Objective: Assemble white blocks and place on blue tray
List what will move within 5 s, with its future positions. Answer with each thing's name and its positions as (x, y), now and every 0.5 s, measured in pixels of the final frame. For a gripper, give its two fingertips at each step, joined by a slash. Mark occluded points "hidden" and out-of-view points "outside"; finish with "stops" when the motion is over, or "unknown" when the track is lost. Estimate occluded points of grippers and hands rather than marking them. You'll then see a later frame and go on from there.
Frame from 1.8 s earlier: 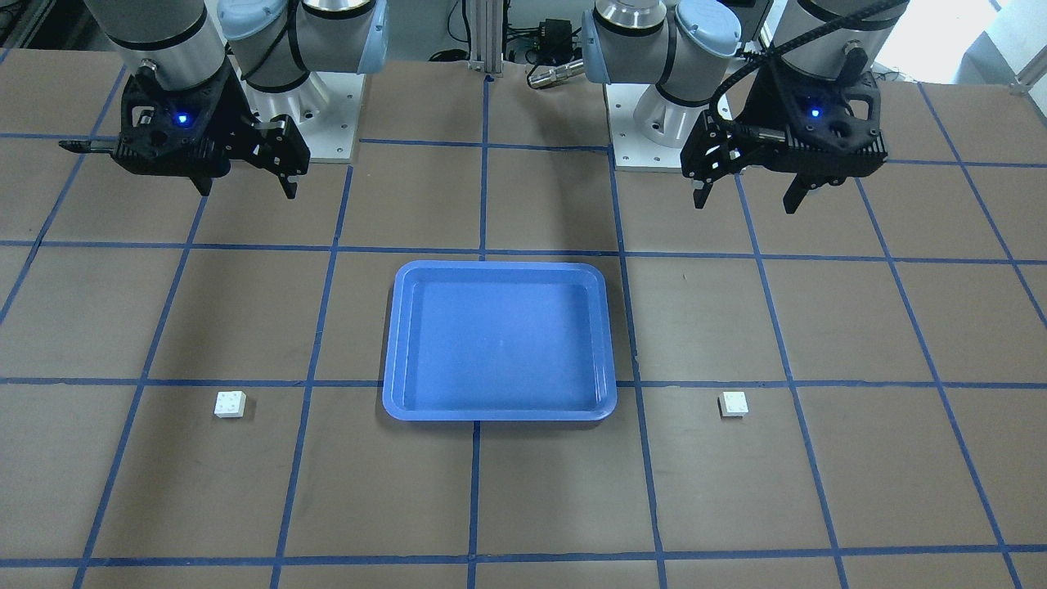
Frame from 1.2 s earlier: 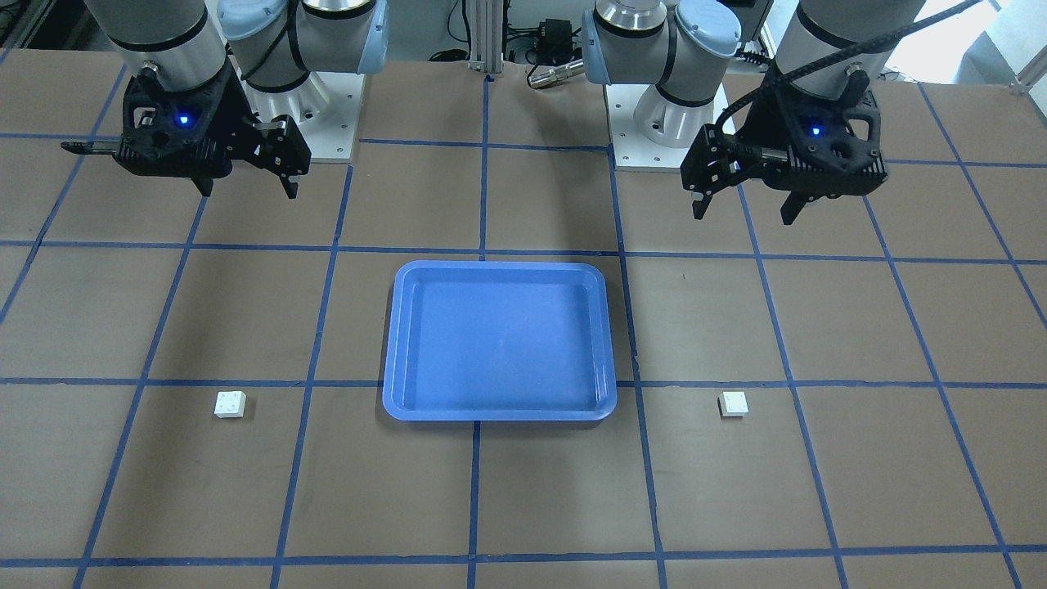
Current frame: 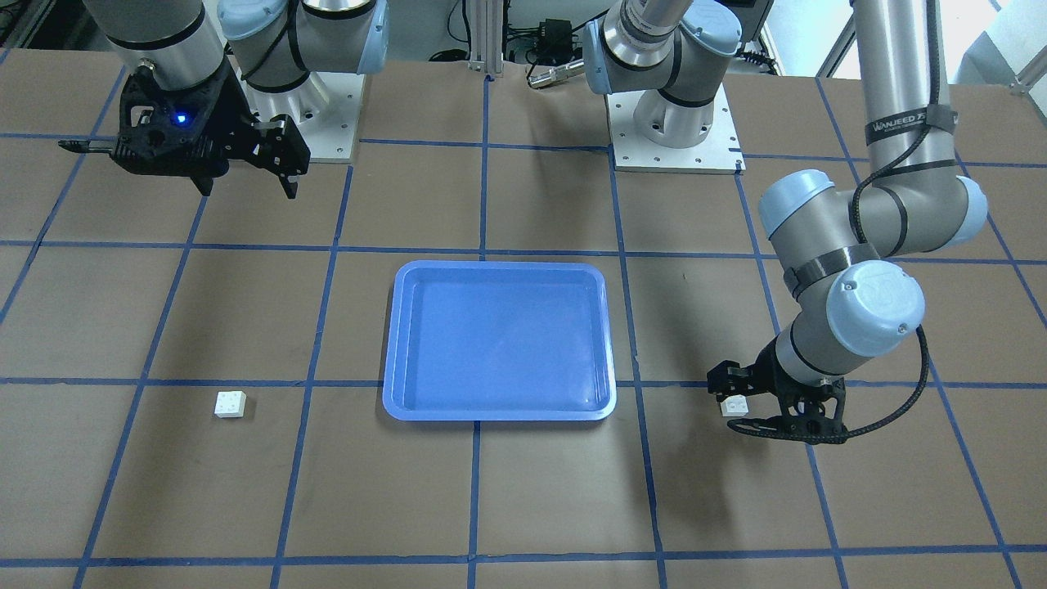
small white block: (733, 404) (733, 404) (733, 404) (728, 404) (718, 404) (680, 394) (576, 362) hidden hidden hidden hidden
robot's left gripper: (783, 409)/(720, 403) (764, 419)/(705, 413) (760, 420)/(704, 414) (749, 423)/(709, 419) (742, 426)/(719, 424) (691, 409)/(667, 407) (588, 373)/(564, 373) (524, 345)/(502, 345) (512, 349)/(490, 348) (513, 350)/(491, 349) (523, 349)/(481, 348)
robot's right gripper: (291, 194)/(213, 191) (274, 198)/(195, 200) (220, 221)/(142, 241) (181, 259)/(115, 307) (175, 305)/(129, 367) (195, 348)/(168, 412) (210, 359)/(193, 421) (222, 364)/(209, 424) (225, 366)/(217, 425) (231, 369)/(225, 422) (233, 386)/(229, 414)

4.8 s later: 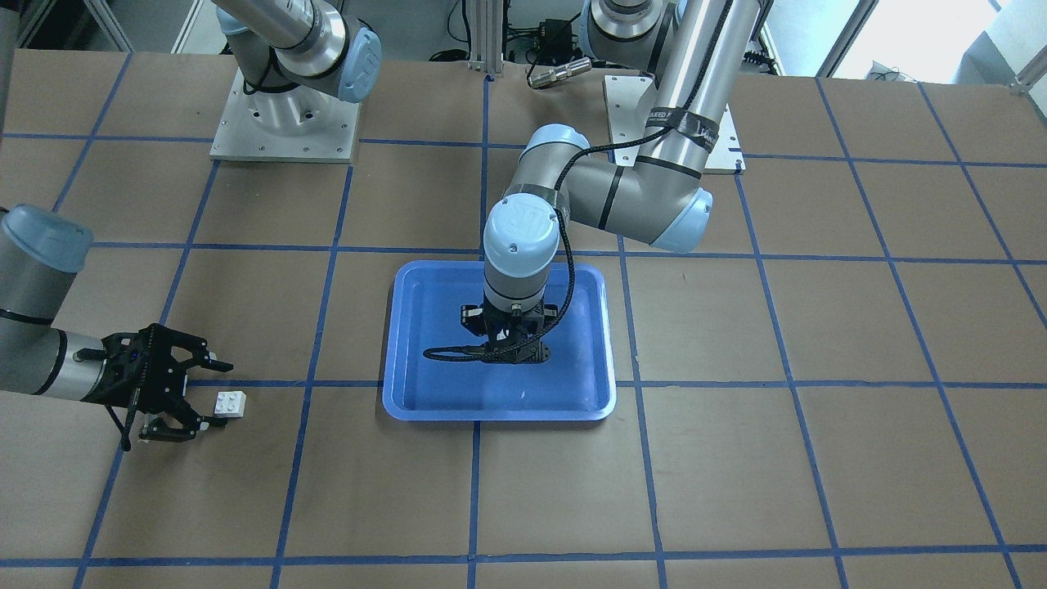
small white block: (231, 404) (247, 387) (263, 370) (324, 352) (396, 333) (422, 332) (442, 333) (461, 335) (468, 335) stops
robot's left gripper: (520, 349)/(485, 348) (530, 355)/(482, 353) (567, 363)/(530, 361) (547, 351)/(542, 350) (535, 348)/(535, 348) (524, 349)/(523, 349) (517, 346)/(517, 346) stops
robot's right gripper: (234, 379)/(230, 416) (229, 391)/(226, 414) (259, 362)/(255, 386) (332, 324)/(328, 347) (397, 323)/(393, 344) (433, 328)/(431, 348) (453, 330)/(452, 349) (463, 328)/(463, 347) (470, 326)/(470, 345) stops

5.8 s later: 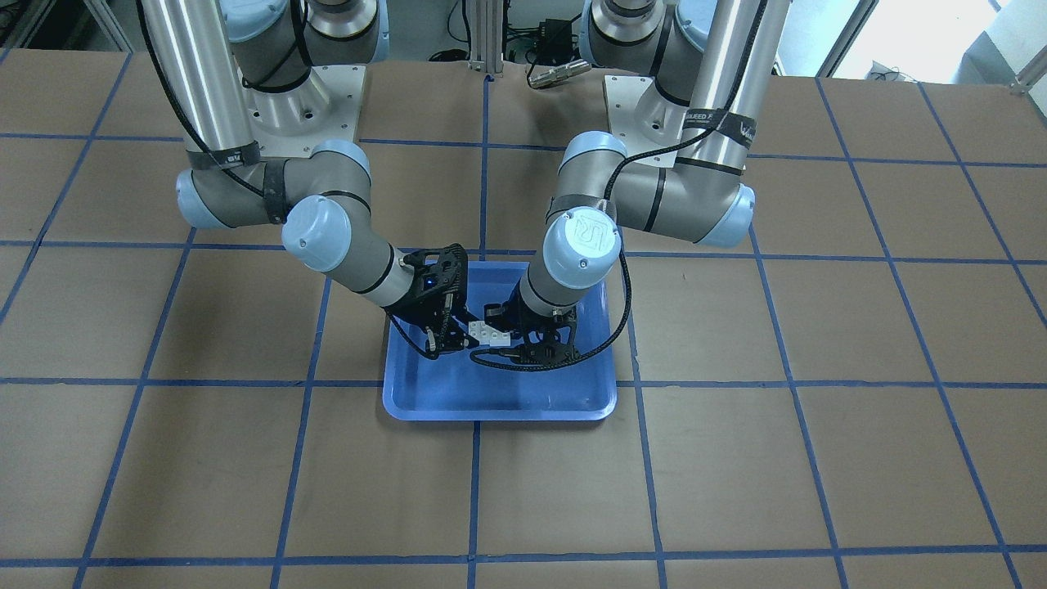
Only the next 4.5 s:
robot's left gripper: (510, 344)/(509, 344) (509, 344)/(509, 344) (509, 344)/(508, 344) (507, 343)/(507, 343) (527, 353)/(526, 353) (609, 350)/(601, 349) (697, 309)/(677, 308) (742, 259)/(674, 254) (730, 217)/(653, 208) (730, 202)/(653, 192)
robot's right gripper: (477, 323)/(476, 343) (475, 311)/(470, 353) (462, 307)/(437, 358) (406, 296)/(348, 327) (325, 270)/(253, 275) (285, 210)/(206, 203) (284, 201)/(207, 185) stops

